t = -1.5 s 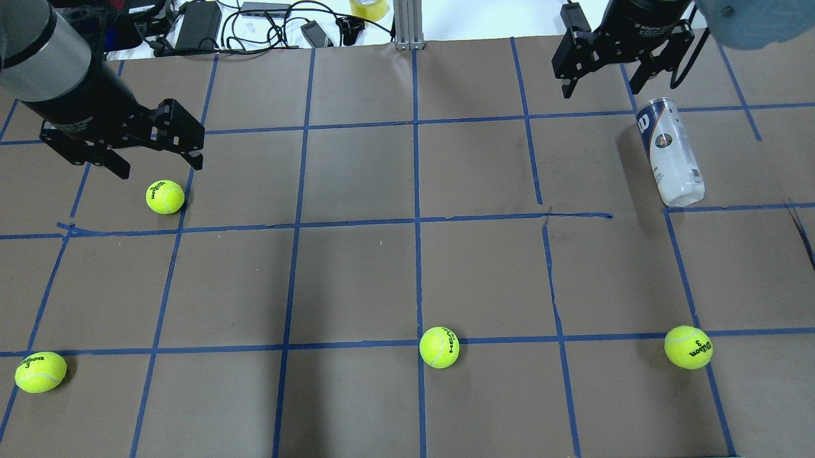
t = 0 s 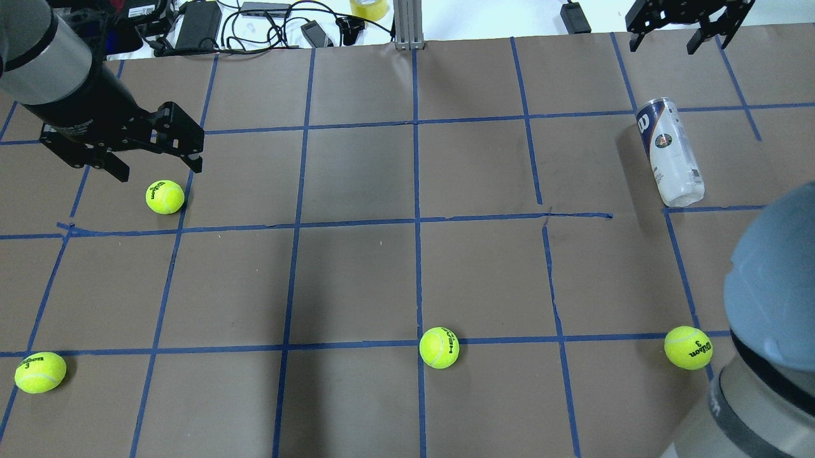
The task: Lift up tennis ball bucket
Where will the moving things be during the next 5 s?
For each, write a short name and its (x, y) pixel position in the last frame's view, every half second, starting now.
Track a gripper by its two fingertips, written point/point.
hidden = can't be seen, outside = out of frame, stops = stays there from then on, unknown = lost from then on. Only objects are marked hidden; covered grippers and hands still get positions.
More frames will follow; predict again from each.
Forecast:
white and blue tennis ball can: (670, 151) (670, 151) (670, 151) (670, 151) (670, 151) (669, 151) (612, 136) (555, 121) (467, 127) (413, 147) (396, 165)
robot's right gripper: (639, 45)/(688, 47) (650, 75)/(694, 77) (645, 94)/(687, 94) (639, 110)/(679, 108) (636, 113)/(675, 112) (638, 112)/(673, 112) (607, 92)/(642, 90) (505, 90)/(535, 74) (410, 119)/(423, 89) (355, 162)/(357, 129) (348, 180)/(348, 144)

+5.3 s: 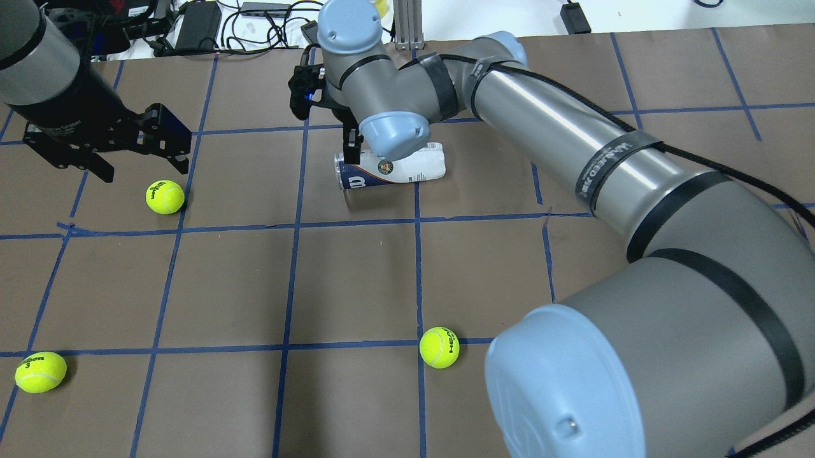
robot's left gripper: (116, 177)/(184, 169) (114, 177)/(182, 169) (148, 169)/(210, 157) (244, 137)/(286, 109) (291, 134)/(324, 109) (323, 140)/(355, 118) (336, 148)/(365, 128) (334, 149)/(364, 130) (333, 167)/(364, 146) (345, 178)/(373, 156) (368, 169)/(379, 160)
robot's right gripper: (353, 160)/(357, 119) (420, 124)/(436, 82) (496, 94)/(529, 53) (530, 94)/(579, 62) (549, 72)/(618, 59) (568, 80)/(644, 73) (566, 102)/(642, 99) (560, 108)/(634, 105) stops

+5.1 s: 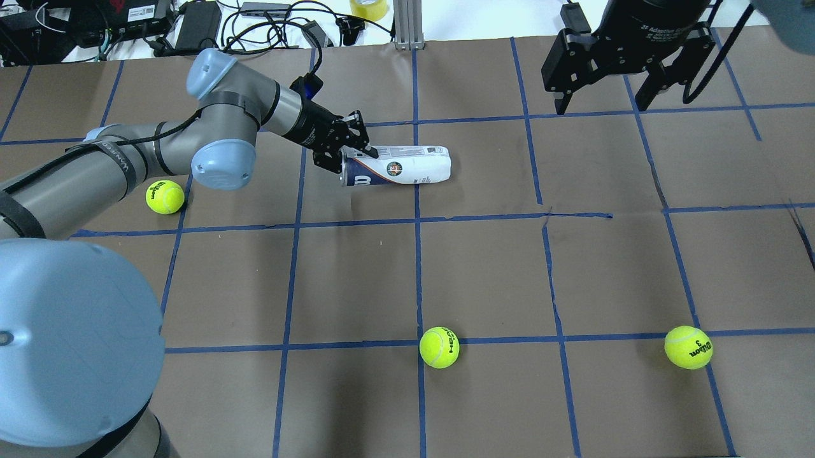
white and blue tennis ball can: (396, 165) (349, 123) (324, 106) (325, 119) (335, 139) stops
robot's left gripper: (370, 161)/(376, 155) (346, 100)/(348, 98) (325, 72)/(326, 72) (339, 97)/(341, 97) (346, 122)/(349, 122) (347, 127)/(355, 127) (323, 103)/(367, 100) (236, 72)/(293, 64) (136, 94)/(200, 82) (126, 129)/(194, 122) (145, 139)/(214, 135)
robot's right gripper: (561, 109)/(635, 106) (561, 109)/(635, 106) (561, 109)/(635, 106) (561, 109)/(635, 106) (563, 103)/(638, 100) (566, 101)/(641, 97) (567, 99)/(643, 95) (580, 97)/(649, 91) (610, 99)/(626, 97) (619, 95)/(620, 95) (587, 98)/(651, 93)

